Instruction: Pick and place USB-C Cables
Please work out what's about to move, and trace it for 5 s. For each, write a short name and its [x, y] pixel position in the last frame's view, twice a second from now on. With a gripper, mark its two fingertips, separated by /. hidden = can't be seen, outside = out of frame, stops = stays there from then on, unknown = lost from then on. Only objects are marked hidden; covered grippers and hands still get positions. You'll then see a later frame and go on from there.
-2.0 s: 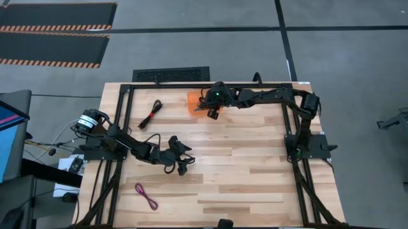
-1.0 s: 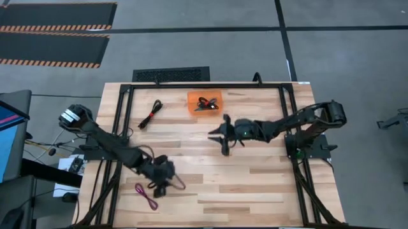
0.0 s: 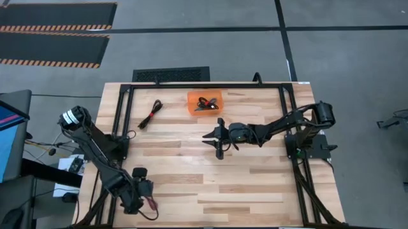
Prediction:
purple coiled cable: [146, 197] [146, 197] [146, 197] [146, 197] [150, 189] [163, 173] [175, 151] [188, 152] [193, 153] [197, 151] [204, 141]
robot's left gripper: [146, 189]/[144, 199] [147, 185]/[143, 196] [146, 186]/[142, 196] [146, 184]/[142, 195] [145, 187]/[144, 188] [163, 173]/[163, 173] [177, 151]/[177, 151] [190, 152]/[190, 152] [192, 155]/[192, 155] [192, 155]/[193, 159] [194, 144]/[195, 151]
robot's right gripper: [202, 141]/[202, 137] [202, 143]/[203, 138] [202, 144]/[203, 139] [203, 145]/[203, 140] [202, 145]/[203, 140] [201, 148]/[201, 143] [199, 158]/[197, 151] [195, 157]/[194, 146] [194, 153]/[194, 150] [195, 150]/[195, 150] [197, 139]/[198, 139]

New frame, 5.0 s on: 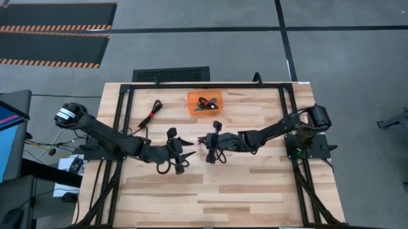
purple coiled cable: [204, 141] [224, 121] [223, 115] [217, 104] hidden hidden hidden [203, 101] stops
robot's left gripper: [194, 144]/[195, 151] [194, 141]/[196, 148] [192, 129]/[194, 135] [178, 128]/[180, 134] [175, 125]/[177, 131] [175, 125]/[177, 131] [175, 126]/[177, 131] [162, 121]/[164, 126] [157, 121]/[160, 125] [153, 116]/[157, 120] [154, 114]/[157, 118]
robot's right gripper: [197, 139]/[198, 139] [220, 121]/[220, 120] [220, 112]/[220, 111] [210, 100]/[211, 99] [205, 99]/[205, 98] [201, 100]/[202, 94] [195, 101]/[199, 93] [175, 114]/[178, 106] [174, 140]/[177, 131] [172, 135]/[175, 127] [159, 119]/[163, 112]

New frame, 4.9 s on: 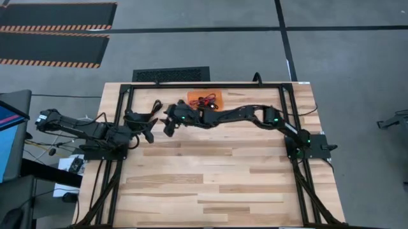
black cable with red tie: [150, 114] [150, 114] [150, 114] [150, 114] [150, 114] [150, 114] [150, 114] [153, 114] [162, 120] [173, 128] [180, 133]
robot's left gripper: [154, 114]/[158, 118] [153, 113]/[157, 117] [151, 112]/[155, 115] [155, 116]/[158, 120] [151, 117]/[155, 120] [147, 116]/[153, 118] [146, 117]/[153, 120] [152, 119]/[152, 119] [163, 118]/[163, 118] [174, 130]/[174, 131] [177, 135]/[177, 136]
robot's right gripper: [161, 119]/[165, 112] [155, 119]/[159, 113] [158, 116]/[162, 109] [165, 111]/[169, 103] [192, 137]/[195, 129] [194, 141]/[197, 132] [194, 145]/[196, 136] [194, 141]/[197, 133] [186, 148]/[188, 139] [184, 143]/[187, 135] [183, 140]/[185, 131]

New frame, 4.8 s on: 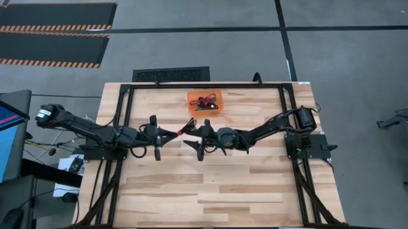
black cable with red tie: [180, 132] [181, 134] [182, 136] [182, 123] [185, 149] [187, 168] [189, 159] hidden hidden hidden hidden
robot's left gripper: [176, 134]/[177, 135] [177, 138]/[178, 138] [177, 137]/[177, 138] [170, 124]/[171, 127] stops
robot's right gripper: [183, 141]/[186, 133] [184, 138]/[186, 128] [184, 138]/[185, 134] [184, 124]/[184, 122] [184, 146]/[184, 144] [188, 171]/[188, 169] [188, 168]/[188, 166] [203, 105]/[203, 104] [211, 95]/[211, 94] [212, 99]/[212, 98] [211, 104]/[212, 96]

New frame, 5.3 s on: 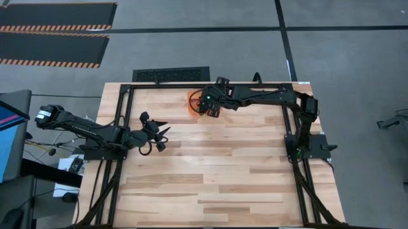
robot's left gripper: [168, 123]/[170, 127] [168, 123]/[170, 127] [168, 121]/[171, 125] [168, 122]/[170, 126] [165, 128]/[166, 131] [167, 132]/[167, 132] [164, 127]/[164, 127] [158, 125]/[158, 125] [152, 127]/[152, 127] [154, 135]/[154, 135] [154, 135]/[154, 135]
robot's right gripper: [210, 100]/[214, 90] [206, 115]/[208, 107] [199, 109]/[200, 105] [191, 113]/[192, 109] [205, 129]/[205, 127] [232, 131]/[232, 131] [248, 127]/[248, 127] [252, 130]/[252, 130] [254, 130]/[254, 130] [253, 132]/[253, 132] [252, 128]/[252, 128]

